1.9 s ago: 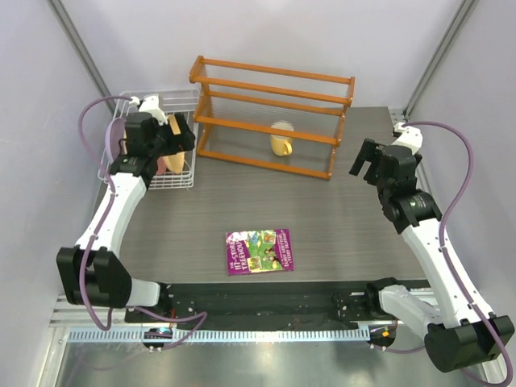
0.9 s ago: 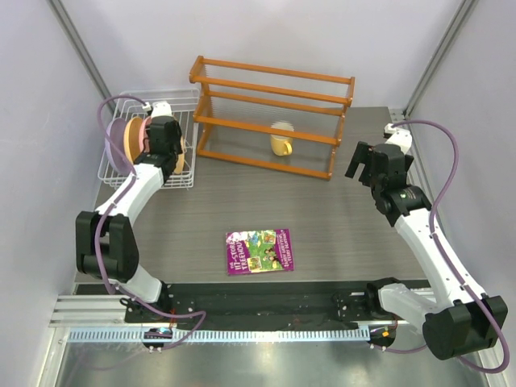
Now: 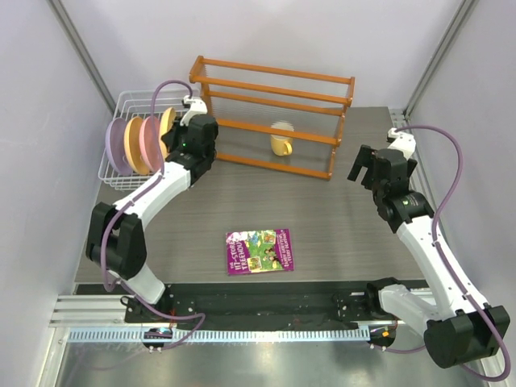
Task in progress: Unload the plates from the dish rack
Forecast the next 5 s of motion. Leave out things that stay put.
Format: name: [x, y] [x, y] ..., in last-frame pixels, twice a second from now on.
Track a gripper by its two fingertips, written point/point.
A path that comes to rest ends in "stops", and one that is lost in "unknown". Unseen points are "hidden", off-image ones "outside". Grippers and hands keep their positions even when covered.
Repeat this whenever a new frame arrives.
yellow plate: [170, 136] [202, 130] [251, 161] [264, 161] [274, 164] [283, 172] [287, 176] [294, 178] [307, 188] [320, 201] [321, 220]
robot's left gripper: [165, 137]/[166, 137] [171, 127]/[171, 127] [221, 154]/[221, 154] [234, 154]/[234, 154] [234, 159]/[244, 158] [223, 161]/[246, 163] [224, 163]/[250, 166] [230, 162]/[255, 167] [222, 156]/[247, 161] [179, 150]/[209, 148] [160, 146]/[189, 139]
robot's right gripper: [358, 167]/[388, 176] [345, 165]/[373, 174] [316, 157]/[336, 163] [297, 167]/[315, 172] [303, 173]/[303, 173] [321, 178]/[321, 178] [323, 182]/[323, 182] [324, 184]/[324, 184] [339, 194]/[340, 194] [351, 210]/[351, 210] [351, 228]/[352, 228]

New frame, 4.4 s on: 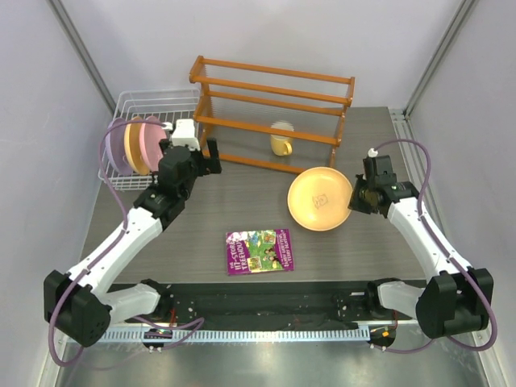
yellow plate: [320, 198] [321, 219] stops
pink plate: [154, 145] [154, 145] [154, 145] [154, 145] [154, 145] [154, 145] [156, 143] [161, 130] [186, 110] [240, 130] [265, 143]
robot's left gripper: [186, 151]/[216, 151] [161, 149]/[190, 142] [154, 141]/[181, 131] [146, 142]/[172, 132] [136, 142]/[163, 133] [141, 146]/[157, 142] [145, 147]/[146, 147] [151, 137]/[151, 137] [159, 115]/[159, 114] [213, 135]/[214, 135] [236, 148]/[237, 148]
robot's right gripper: [351, 207]/[351, 207] [352, 227]/[352, 227] [349, 222]/[359, 225] [361, 184]/[380, 191] [355, 191]/[374, 198] [354, 191]/[373, 197] [354, 194]/[373, 200] [354, 194]/[374, 201] [357, 180]/[381, 188] [331, 161]/[350, 169] [309, 160]/[328, 166]

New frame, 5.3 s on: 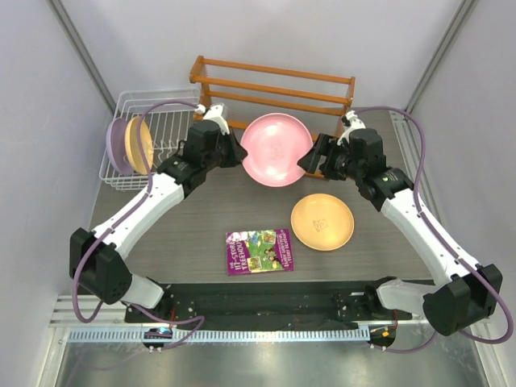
pink plate: [277, 149] [282, 152] [300, 162] [325, 184] [322, 212] [321, 216] stops
robot's left gripper: [246, 152]/[246, 152] [250, 154]/[251, 154] [235, 156]/[260, 155] [198, 152]/[229, 152] [177, 150]/[208, 147] [159, 150]/[189, 142] [157, 153]/[186, 144] [139, 153]/[167, 142] [124, 147]/[151, 138] [120, 151]/[142, 142] [128, 152]/[128, 151]
robot's right gripper: [300, 162]/[320, 166] [311, 162]/[311, 162] [324, 167]/[324, 167] [356, 197]/[356, 197] [351, 222]/[351, 222] [349, 225]/[349, 225] [342, 221]/[354, 227] [353, 195]/[375, 205] [351, 197]/[373, 205] [347, 200]/[369, 207] [346, 200]/[367, 207]

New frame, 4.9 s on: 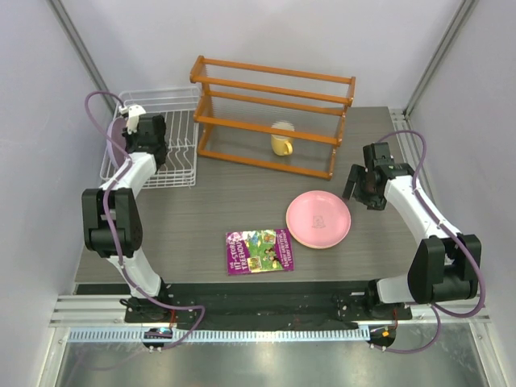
yellow plate: [137, 143] [139, 139] [169, 120] [220, 133] [273, 161] [278, 174] [293, 179] [315, 200] [318, 214] stops
robot's left gripper: [129, 150]/[130, 150] [126, 147]/[126, 147] [141, 128]/[141, 128] [210, 141]/[211, 141] [249, 172]/[249, 172] [254, 182]/[255, 182] [238, 180]/[260, 178] [172, 156]/[205, 153] [133, 153]/[165, 145] [119, 158]/[148, 147] [106, 148]/[132, 139]
robot's right gripper: [346, 200]/[367, 207] [348, 197]/[369, 204] [346, 191]/[368, 199] [323, 166]/[343, 172] [305, 167]/[324, 171] [311, 173]/[311, 174] [323, 182]/[323, 182] [347, 207]/[348, 207] [348, 223]/[348, 223] [338, 216]/[357, 224] [341, 203]/[362, 210]

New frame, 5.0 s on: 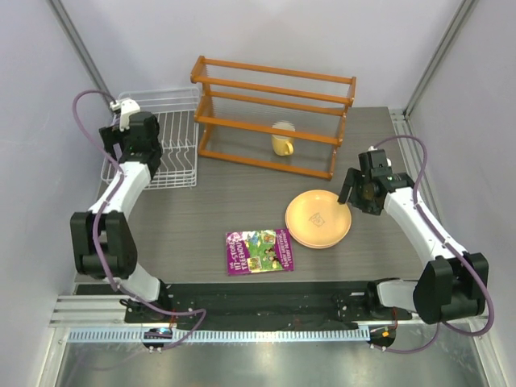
purple plate: [123, 147] hidden hidden [119, 127] [170, 125] [232, 146] [273, 172] [282, 181] [298, 186] [315, 204] [320, 216]
robot's left gripper: [106, 149]/[133, 139] [95, 150]/[117, 141] [109, 152]/[110, 152] [107, 140]/[108, 140] [132, 130]/[133, 130] [217, 162]/[217, 162] [248, 178]/[249, 178] [261, 188]/[261, 188] [240, 185]/[264, 184] [195, 168]/[226, 167] [183, 174]/[215, 173]
robot's right gripper: [341, 202]/[363, 210] [337, 208]/[358, 214] [337, 207]/[357, 213] [339, 203]/[362, 211] [347, 192]/[374, 200] [326, 171]/[350, 180] [307, 172]/[329, 179] [310, 179]/[316, 180] [323, 185]/[323, 185] [345, 208]/[346, 208] [341, 218]/[354, 223]

